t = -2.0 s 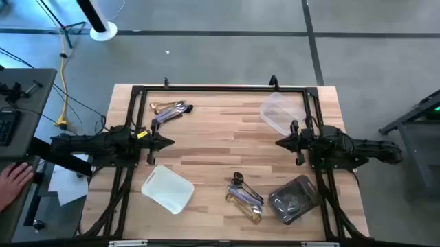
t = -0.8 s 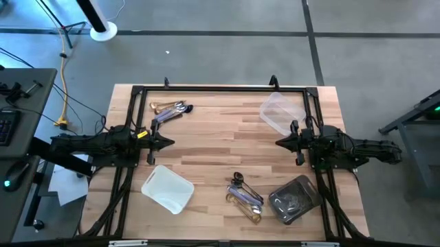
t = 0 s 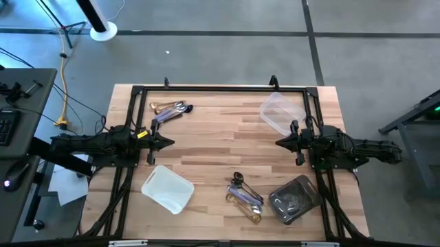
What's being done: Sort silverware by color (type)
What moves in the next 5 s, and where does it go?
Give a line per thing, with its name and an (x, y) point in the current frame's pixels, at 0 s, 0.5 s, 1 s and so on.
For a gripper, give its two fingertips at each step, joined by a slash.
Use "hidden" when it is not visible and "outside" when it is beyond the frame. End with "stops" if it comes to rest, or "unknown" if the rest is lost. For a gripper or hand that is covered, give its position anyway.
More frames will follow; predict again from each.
robot's left gripper: (175, 143)/(175, 143) (175, 143)/(175, 143) (175, 143)/(175, 143) (175, 143)/(175, 143) (175, 143)/(175, 143) (175, 143)/(175, 143) (175, 143)/(175, 143) (175, 143)/(175, 143) (173, 137)/(173, 137) (170, 112)/(170, 112) (189, 103)/(189, 103)
robot's right gripper: (276, 143)/(275, 143) (276, 143)/(276, 143) (276, 143)/(276, 143) (276, 143)/(276, 143) (275, 142)/(275, 142) (317, 116)/(317, 116) (291, 104)/(291, 104) (258, 114)/(258, 114) (255, 114)/(255, 114) (254, 109)/(254, 109) (253, 117)/(253, 117)

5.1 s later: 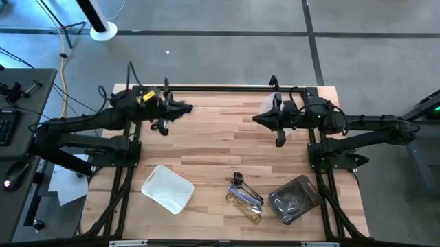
robot's left gripper: (192, 108)/(192, 108) (199, 117)/(199, 117) (199, 117)/(199, 117) (189, 106)/(191, 110) (170, 109)/(176, 114) (186, 105)/(190, 109) (192, 100)/(192, 107) (199, 112)/(198, 122) (199, 109)/(199, 120) (199, 109)/(199, 121) (195, 102)/(199, 112)

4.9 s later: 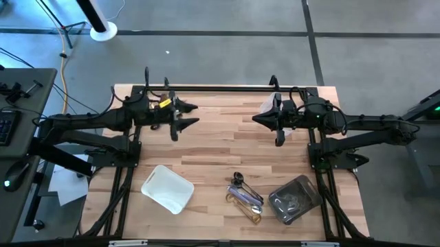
black spoon: (166, 121) (166, 121) (166, 121) (166, 121) (166, 121) (166, 121) (166, 122) (167, 122) (169, 123) (189, 101) (199, 97)
robot's left gripper: (198, 106)/(200, 117) (171, 87)/(179, 94) (159, 102)/(167, 108) (158, 119)/(165, 124) (160, 121)/(166, 127) (160, 123)/(166, 129) (162, 125)/(163, 127) (163, 126)/(163, 126) (165, 127)/(165, 127) (190, 108)/(190, 108) (203, 101)/(203, 101)

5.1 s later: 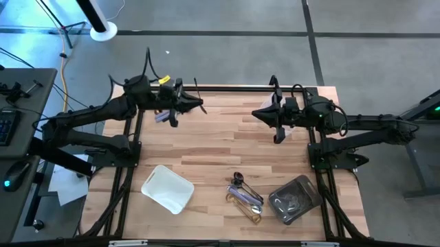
black spoon: (200, 97) (214, 106) (220, 106) (223, 104) (223, 104) (224, 104) (236, 111) (249, 117) (252, 117) (268, 111) (285, 109)
robot's left gripper: (203, 101)/(203, 101) (215, 112)/(215, 112) (225, 109)/(225, 109) (225, 109)/(225, 109) (225, 108)/(225, 108) (224, 108)/(225, 113) (209, 103)/(210, 109) (203, 108)/(203, 115) stops
robot's right gripper: (252, 112)/(252, 112) (232, 109)/(233, 104) (219, 107)/(222, 98) (219, 102)/(221, 98) (221, 101)/(221, 101) (221, 101)/(221, 101) (234, 110)/(234, 110) (248, 118)/(248, 118) (248, 118)/(248, 118) (268, 95)/(268, 95) (282, 104)/(282, 104)

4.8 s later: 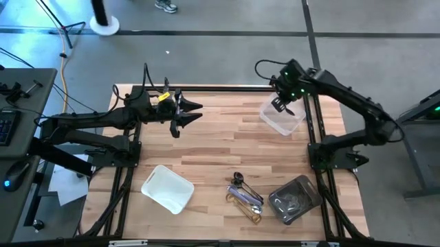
black spoon: (284, 107) (287, 113) (285, 114) (283, 115) (282, 115) (281, 115) stops
robot's right gripper: (279, 100)/(279, 100) (281, 110)/(281, 110) (280, 113)/(280, 113) (278, 112)/(278, 112) (278, 111)/(278, 111) (278, 112)/(278, 112) (278, 112)/(278, 112) (278, 112)/(278, 112) (277, 113)/(279, 111) (275, 113)/(280, 111) (275, 108)/(280, 105)

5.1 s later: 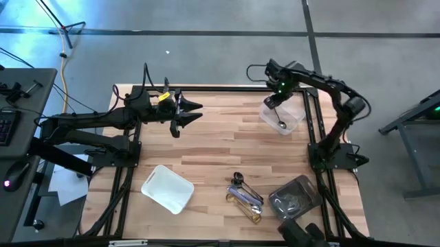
robot's left gripper: (203, 106)/(203, 114) (203, 106)/(203, 114) (203, 106)/(203, 114) (203, 107)/(203, 114) (203, 107)/(203, 114) (203, 107)/(203, 114) (203, 107)/(203, 114) (203, 107)/(203, 114) (203, 106)/(203, 113) (193, 100)/(198, 104) (177, 112)/(182, 116)
robot's right gripper: (276, 106)/(281, 103) (284, 94)/(289, 90) (284, 81)/(288, 77) (259, 102)/(260, 96) (250, 115)/(250, 108) (249, 111)/(249, 109) (249, 113)/(249, 113) (249, 115)/(249, 115) (249, 115)/(249, 115) (244, 116)/(244, 116) (244, 117)/(244, 117)

